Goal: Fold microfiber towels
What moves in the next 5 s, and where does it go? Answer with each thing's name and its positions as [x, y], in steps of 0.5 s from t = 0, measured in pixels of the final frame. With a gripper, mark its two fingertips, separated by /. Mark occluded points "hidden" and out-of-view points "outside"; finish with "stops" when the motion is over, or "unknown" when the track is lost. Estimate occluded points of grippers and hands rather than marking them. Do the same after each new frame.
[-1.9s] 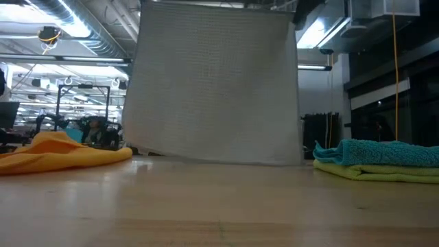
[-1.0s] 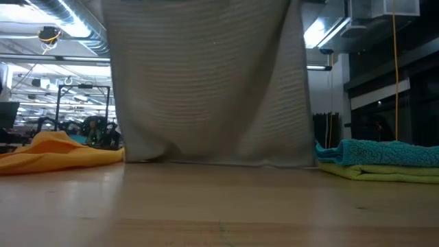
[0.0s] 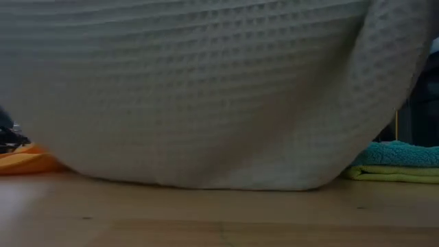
white waffle-weave towel: [206, 72] [211, 89] [218, 123] [223, 152] [225, 160] [226, 167] stops
robot's left gripper: outside outside outside [99, 80]/[99, 80] [120, 91]/[119, 91] [122, 93]/[121, 93] [80, 87]/[73, 82] [81, 88]/[73, 86] [93, 35]/[92, 35] [113, 4]/[115, 2] [112, 4]/[114, 2]
robot's right gripper: outside outside [410, 55]/[409, 55] [332, 88]/[332, 88] [341, 120]/[337, 116] [346, 102]/[335, 95] [400, 85]/[385, 84] outside/[226, 12] [97, 21]/[116, 41] outside outside/[27, 122]

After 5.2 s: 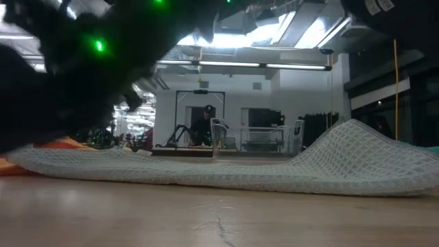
white waffle-weave towel: [226, 167] [226, 167] [202, 166] [178, 164] [156, 161] [162, 161] stops
robot's left gripper: [112, 4]/[114, 2] [110, 11]/[112, 9] [107, 20]/[109, 19] [107, 20]/[109, 19] [107, 20]/[109, 19] [106, 20]/[107, 19] [106, 20]/[107, 18] [106, 20]/[107, 18] [108, 22]/[110, 20] [109, 28]/[112, 27] [112, 28]/[116, 26]
robot's right gripper: outside/[31, 136] [162, 101]/[176, 99] [320, 146]/[312, 137] [329, 175]/[320, 163] [233, 165]/[233, 155] [219, 104]/[222, 97] [74, 34]/[93, 45] [185, 110]/[197, 102] [296, 68]/[307, 62] [229, 25]/[232, 45] [118, 99]/[135, 108]

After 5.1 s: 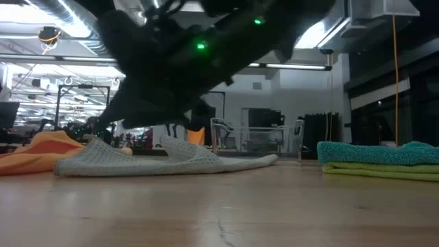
white waffle-weave towel: [162, 161] [163, 164] [161, 187] [161, 187] [161, 187] [161, 187] [161, 187] [163, 185] [164, 182] [156, 153] [165, 134]
robot's left gripper: [113, 28]/[116, 26] [115, 27]/[118, 25] [115, 27]/[118, 25] outside [72, 85]/[35, 76] [63, 152]/outside [60, 189]/outside [64, 203]/outside [61, 216]/[56, 218] [14, 152]/[14, 152] [7, 47]/[7, 47]
robot's right gripper: [103, 112]/[122, 119] [111, 185]/[128, 186] [276, 141]/[251, 158] outside/[281, 34] outside/[291, 30] [272, 61]/[247, 96] [292, 225]/[238, 189] [255, 228]/[242, 210] [247, 221]/[244, 215] [240, 158]/[240, 158] [230, 42]/[230, 44]

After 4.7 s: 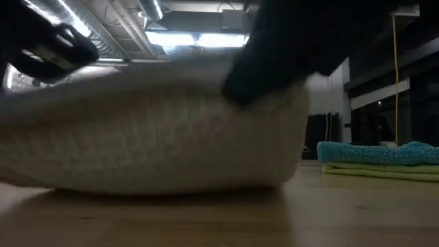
white waffle-weave towel: [151, 134] [175, 134] [199, 148] [205, 152] [208, 159] [207, 165] stops
robot's left gripper: outside [92, 69]/[92, 69] [161, 112]/[161, 112] [185, 121]/[185, 121] [186, 124]/[185, 127] [158, 96]/[155, 97] [94, 58]/[83, 55] [100, 56]/[98, 54] [130, 32]/[125, 22] [140, 34]/[137, 24] [141, 35]/[138, 25]
robot's right gripper: [233, 88]/[234, 90] [246, 85]/[246, 85] [250, 103]/[251, 103] [254, 116]/[254, 116] [257, 132]/[262, 123] [282, 108]/[285, 100] [427, 68]/[394, 71] [349, 23]/[357, 32] [284, 130]/[293, 141] outside [347, 42]/[353, 50]

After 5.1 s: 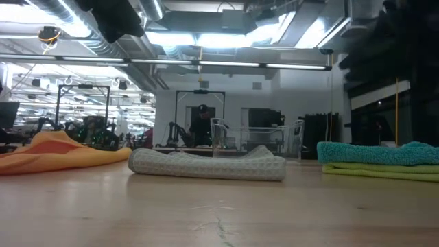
white waffle-weave towel: [207, 165] [207, 165] [207, 165] [207, 165] [207, 165] [207, 166] [205, 166] [184, 156] [182, 139] [189, 144] [194, 155]
robot's left gripper: [141, 34]/[138, 25] [139, 40]/[135, 31] [143, 58]/[137, 49] [155, 121]/[146, 123] [156, 140]/[144, 144] [156, 168]/[144, 182] [148, 183]/[139, 191] [114, 171]/[114, 171] [109, 105]/[109, 105] [151, 115]/[151, 115] [157, 135]/[156, 136]
robot's right gripper: [341, 62]/[346, 72] [300, 43]/[299, 55] [263, 76]/[267, 89] [257, 127]/[252, 129] [254, 160]/[251, 153] [261, 183]/[257, 172] [261, 185]/[260, 180] [255, 161]/[255, 161] [241, 106]/[242, 107] [244, 121]/[245, 122] [239, 128]/[244, 129]

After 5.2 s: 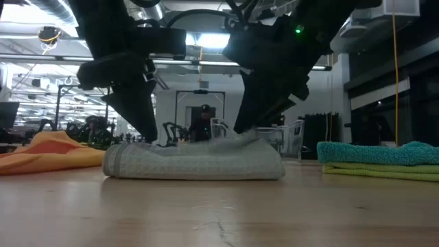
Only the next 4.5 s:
white waffle-weave towel: [195, 160] [195, 160] [195, 160] [195, 160] [195, 160] [195, 160] [195, 161] [199, 160] [202, 160] [206, 159]
robot's left gripper: [152, 136]/[151, 140] [149, 124]/[148, 127] [124, 97]/[118, 96] [137, 99]/[130, 98] [133, 128]/[122, 131] [131, 132]/[117, 136] [132, 165]/[116, 180] [138, 173]/[123, 186] [148, 181]/[147, 182] [150, 168]/[150, 168]
robot's right gripper: [236, 129]/[243, 129] [235, 119]/[242, 119] [260, 74]/[263, 80] [274, 73]/[273, 83] [253, 137]/[248, 130] [241, 134]/[241, 126] [255, 164]/[246, 150] [249, 191]/[245, 180] [247, 187]/[247, 184] [247, 166]/[247, 165]

